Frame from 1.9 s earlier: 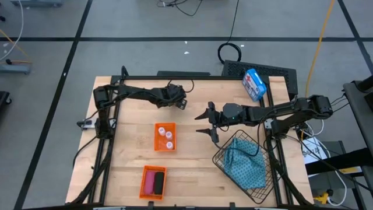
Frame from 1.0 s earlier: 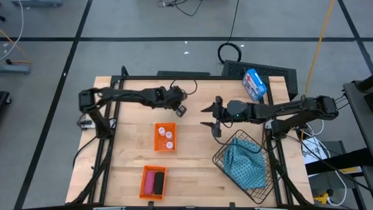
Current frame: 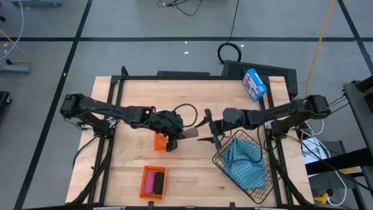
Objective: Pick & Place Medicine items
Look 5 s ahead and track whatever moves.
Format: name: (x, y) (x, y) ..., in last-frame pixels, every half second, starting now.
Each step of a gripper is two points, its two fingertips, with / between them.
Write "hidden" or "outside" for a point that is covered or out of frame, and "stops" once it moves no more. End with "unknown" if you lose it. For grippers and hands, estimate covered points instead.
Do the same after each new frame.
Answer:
robot's left gripper: (186, 134)/(186, 136) (186, 135)/(186, 138) (180, 129)/(181, 133) (179, 119)/(181, 129) (187, 125)/(188, 135) (188, 129)/(189, 139) (187, 128)/(188, 136) (186, 130)/(186, 131) (171, 141)/(172, 142) (153, 172)/(154, 173) (152, 179)/(153, 179)
robot's right gripper: (197, 140)/(194, 129) (193, 138)/(191, 130) (192, 134)/(192, 132) (194, 137)/(193, 135) (193, 134)/(193, 132) (193, 133)/(193, 132) (193, 133)/(193, 132) (193, 133)/(193, 130) (209, 126)/(208, 119) (213, 125)/(213, 117) (213, 125)/(213, 117)

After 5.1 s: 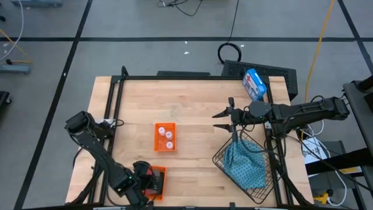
robot's left gripper: (153, 180)/(154, 180) (152, 182)/(153, 182) (152, 179)/(158, 181) (155, 176)/(160, 179) (160, 137)/(160, 147) (167, 116)/(167, 123) (148, 96)/(149, 102) (145, 97)/(146, 102) (148, 108)/(149, 113) (144, 107)/(145, 112) (145, 109)/(146, 114)
robot's right gripper: (213, 125)/(213, 118) (213, 125)/(213, 118) (213, 126)/(213, 119) (213, 126)/(213, 119) (229, 117)/(228, 110) (241, 118)/(240, 112) (239, 109)/(240, 103) (244, 105)/(246, 99) (242, 107)/(244, 101) (239, 109)/(240, 104) (233, 117)/(235, 111)

